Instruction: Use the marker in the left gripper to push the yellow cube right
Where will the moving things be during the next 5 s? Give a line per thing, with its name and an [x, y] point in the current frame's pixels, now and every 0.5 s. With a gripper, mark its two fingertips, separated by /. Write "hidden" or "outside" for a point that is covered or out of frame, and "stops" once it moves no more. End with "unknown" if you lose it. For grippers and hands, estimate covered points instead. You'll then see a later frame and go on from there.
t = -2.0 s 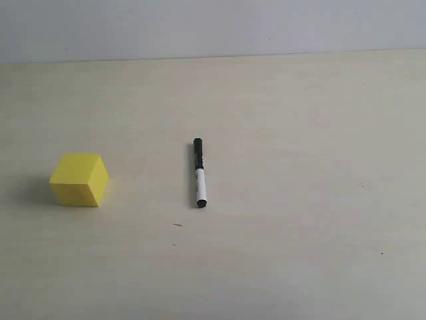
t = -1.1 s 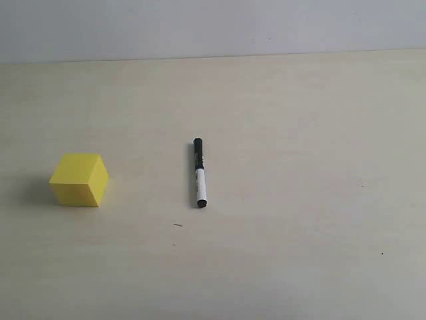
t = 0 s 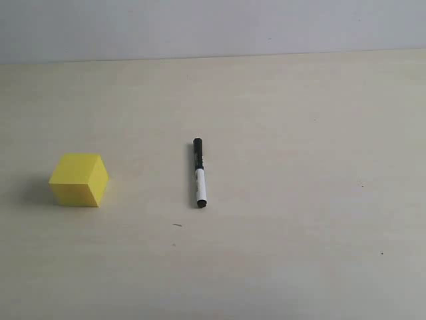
robot's left gripper: outside outside [66, 151]/[66, 151] [175, 152]/[176, 152] [188, 167]/[211, 168] [191, 178]/[216, 178] [192, 181]/[216, 182] [192, 180]/[217, 181] [192, 180]/[217, 181] [192, 180]/[217, 181] [190, 186]/[214, 186]

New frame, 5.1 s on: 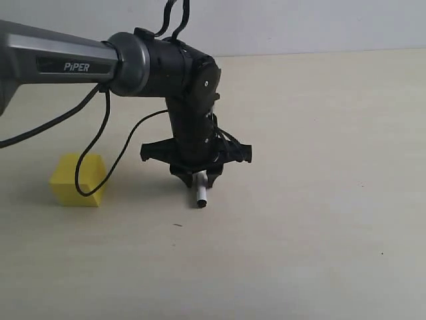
black and white marker: [200, 173] [179, 151] [83, 108] [1, 154] [2, 164] [3, 175] [6, 179] [8, 176] [4, 178] [40, 182] [60, 176]
yellow cube: [79, 180] [79, 180] [79, 180] [79, 180] [79, 180] [79, 180] [79, 180] [79, 180] [81, 180] [109, 177] [130, 171]
robot's left gripper: [192, 185]/[213, 186] [192, 162]/[205, 163] [50, 114]/[67, 120] outside outside outside outside outside outside [21, 179]/[17, 191] [33, 179]/[30, 191]

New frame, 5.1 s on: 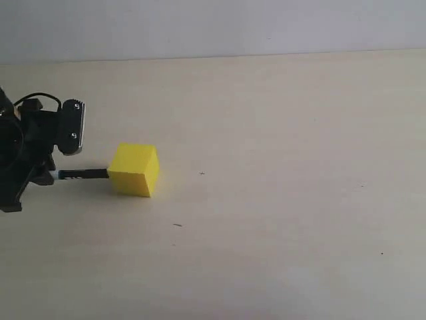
black and white marker: [65, 175] [59, 172] [83, 169] [85, 168] [95, 168] [114, 175] [125, 179] [106, 175] [98, 175] [97, 177] [95, 178]
yellow cube: [134, 169] [143, 170] [152, 171] [161, 170] [179, 169] [186, 171] [192, 173] stops
robot's left gripper: [47, 174]/[45, 187] [41, 163]/[39, 175] [39, 167]/[37, 179] [94, 164]/[94, 176] [93, 169]/[93, 181] [92, 176]/[92, 188] [111, 181]/[110, 193] [83, 176]/[83, 188] [83, 176]/[83, 188] [81, 178]/[81, 190] [79, 180]/[79, 192]

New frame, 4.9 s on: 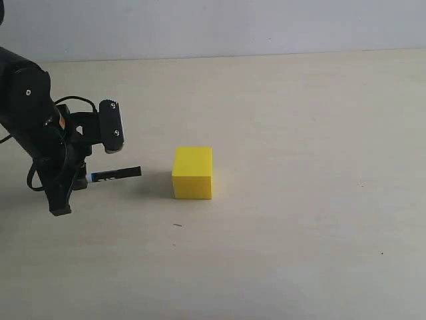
black and white marker: [97, 177] [102, 180] [116, 182] [130, 184] [152, 182] [184, 156] [173, 166] [208, 176] [232, 175] [230, 175] [242, 180]
yellow cube: [192, 173] [197, 173] [207, 174] [217, 174] [236, 170] [256, 167] [260, 167] [280, 169] [299, 169] [304, 168] [314, 168]
robot's left gripper: [81, 178]/[81, 190] [79, 181]/[78, 193] [118, 174]/[116, 187] [121, 182]/[120, 195] [127, 182]/[126, 194] [172, 158]/[172, 170] [174, 163]/[174, 175] [177, 174]/[177, 186] [214, 178]/[214, 190] [234, 164]/[235, 176] [231, 173]/[232, 185]

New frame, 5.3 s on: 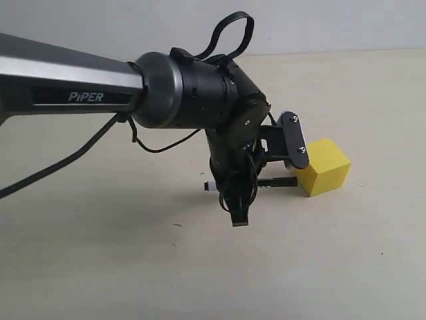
black and white marker: [251, 184] [258, 172] [259, 154] [258, 132] [235, 127] [218, 132] [222, 144] [208, 169] [202, 181] [204, 182] [206, 181]
yellow cube: [322, 167] [329, 164] stops
robot's left gripper: [239, 183]/[241, 195] [258, 162]/[260, 174] [242, 171]/[246, 183] [242, 140]/[251, 151] [220, 137]/[233, 145] [202, 147]/[217, 152] [217, 163]/[232, 162] [204, 193]/[217, 191] [198, 199]/[211, 197] [201, 197]/[213, 195] [190, 198]/[224, 194]

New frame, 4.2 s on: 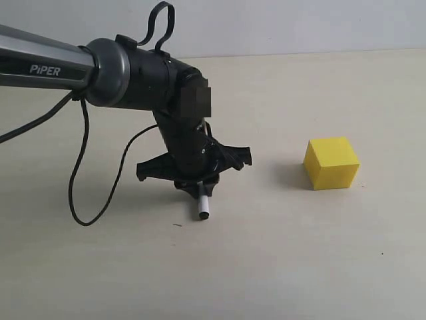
robot's left gripper: [199, 199]/[212, 197] [199, 197]/[216, 195] [190, 197]/[225, 195] [216, 170]/[217, 170] [258, 143]/[258, 143] [157, 130]/[158, 130] [69, 156]/[70, 156] [69, 156]/[70, 156] outside outside outside

